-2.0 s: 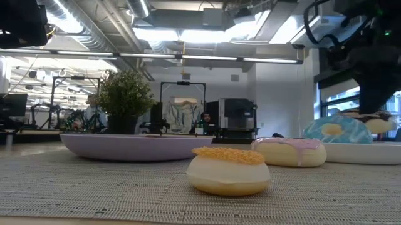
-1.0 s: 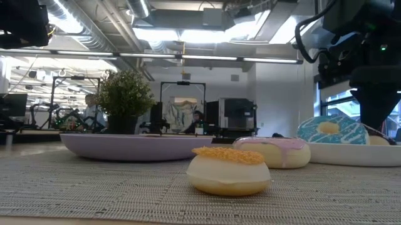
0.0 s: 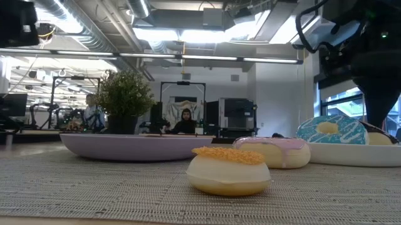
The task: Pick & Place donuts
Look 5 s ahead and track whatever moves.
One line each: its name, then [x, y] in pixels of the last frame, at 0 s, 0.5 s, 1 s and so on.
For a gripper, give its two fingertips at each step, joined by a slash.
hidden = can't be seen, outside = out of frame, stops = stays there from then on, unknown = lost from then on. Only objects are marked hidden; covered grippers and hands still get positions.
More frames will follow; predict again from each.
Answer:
small purple frosted donut: hidden hidden hidden hidden hidden [20, 108] [65, 112] [122, 117] [117, 124] [114, 130] [117, 129]
robot's left gripper: [14, 33]/[6, 14] outside outside outside outside outside [111, 112]/[112, 111] [120, 119]/[121, 118] [115, 125]/[117, 124] [114, 132]/[115, 132] [114, 132]/[116, 132]
robot's right gripper: [374, 128]/[376, 128] [361, 107]/[367, 106] [347, 94]/[354, 94] [348, 94]/[354, 94] [348, 94]/[354, 94] [348, 94]/[354, 94] [347, 94]/[353, 94] [345, 94]/[352, 94] [336, 92]/[344, 93] [337, 92]/[344, 93] [321, 79]/[328, 83]

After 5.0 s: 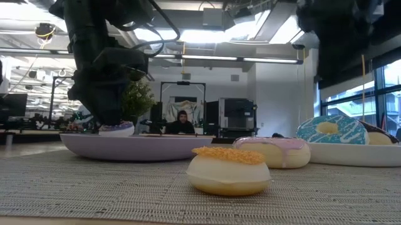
robot's left gripper: [114, 132]/[116, 132] [112, 133]/[118, 132] [107, 134]/[112, 133] [112, 126]/[117, 125] [165, 48]/[168, 37] [182, 44]/[185, 27] [231, 94]/[247, 75] [242, 98]/[257, 85] [220, 130]/[232, 122] [209, 135]/[220, 129] [208, 143]/[219, 137]
robot's right gripper: [321, 79]/[328, 83] [283, 48]/[289, 60] [271, 35]/[276, 49] [272, 36]/[277, 50] [278, 45]/[282, 56] [288, 55]/[290, 63] stops

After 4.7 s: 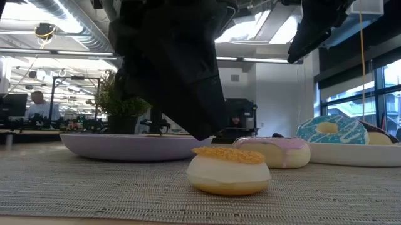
small orange topped donut: [229, 171] [226, 170] [227, 171] [232, 141] [197, 112] [165, 124] [165, 133] [165, 141] stops
robot's left gripper: [209, 135]/[220, 129] [209, 155]/[220, 151] [208, 179]/[221, 176] [216, 174]/[218, 174] [186, 94]/[187, 94] [161, 128]/[162, 128] [157, 131]/[160, 131] [154, 132]/[164, 133] [161, 103]/[172, 101] [155, 46]/[163, 41] [156, 44]/[164, 40]
robot's right gripper: [290, 56]/[290, 63] [290, 56]/[290, 63] [290, 56]/[290, 63] [292, 57]/[291, 64] [297, 62]/[296, 67] [297, 62]/[296, 67] [298, 62]/[296, 67] [297, 62]/[297, 67] [308, 59]/[306, 68] [287, 87]/[279, 96] [268, 138]/[258, 138]

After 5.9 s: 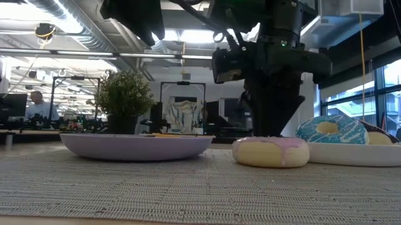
chocolate glazed donut: [369, 136] [369, 136] [370, 136] [370, 136] [371, 136] [373, 136] [376, 136] stops
pink frosted donut: [271, 152] [280, 140] [289, 127] [298, 115] [296, 122] [295, 126] [295, 128] [293, 128] stops
robot's left gripper: [154, 45]/[162, 40] [154, 45]/[162, 40] [154, 45]/[162, 40] [153, 46]/[161, 40] [153, 46]/[161, 40] [153, 46]/[161, 40] [153, 46]/[161, 40] [153, 46]/[161, 40] [153, 46]/[161, 40] [154, 45]/[162, 40] [165, 40]/[174, 32]
robot's right gripper: [264, 154]/[260, 153] [251, 133]/[251, 134] [287, 101]/[286, 102] [296, 114]/[295, 115] [294, 130]/[294, 130] [294, 130]/[292, 132] [294, 129]/[292, 132] [287, 125]/[285, 126] [284, 119]/[283, 121] [279, 84]/[279, 88] [319, 7]/[317, 20]

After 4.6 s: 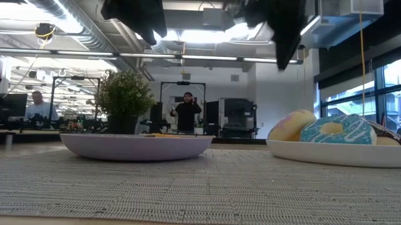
small chocolate sprinkle donut: hidden hidden hidden hidden hidden hidden hidden hidden hidden [382, 41] [306, 21]
robot's left gripper: [156, 45]/[164, 39] [169, 37]/[179, 29] [181, 29]/[191, 19] [182, 28]/[193, 17] [182, 28]/[193, 17] [182, 28]/[193, 17] [182, 28]/[193, 17] [182, 28]/[192, 16] [182, 26]/[188, 15] [195, 11]/outside [160, 23]/[165, 11]
robot's right gripper: [280, 71]/[281, 75] outside/[327, 12] outside outside outside outside outside outside outside outside [315, 43]/[315, 47]

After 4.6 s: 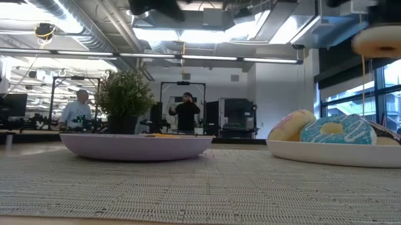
small chocolate sprinkle donut: [382, 41] [287, 16] [212, 12] [173, 65] [146, 102] [139, 110] [137, 114] [138, 116] [140, 120] [145, 135] [148, 140]
robot's left gripper: [187, 18]/[192, 3] [157, 16]/[161, 2] outside outside [129, 9]/outside [127, 7]/outside [123, 19]/[125, 2] [114, 63]/[119, 52] [122, 110]/[130, 104] [111, 130]/[121, 127] [91, 139]/[100, 137]
robot's right gripper: outside [292, 31]/[292, 35] outside/[210, 2] [178, 71]/[179, 73] [144, 105]/[147, 107] [139, 116]/[143, 121] [139, 116]/[148, 125] [141, 118]/[151, 128] [141, 119]/[151, 128] [146, 124]/[157, 132] [159, 131]/[169, 139]

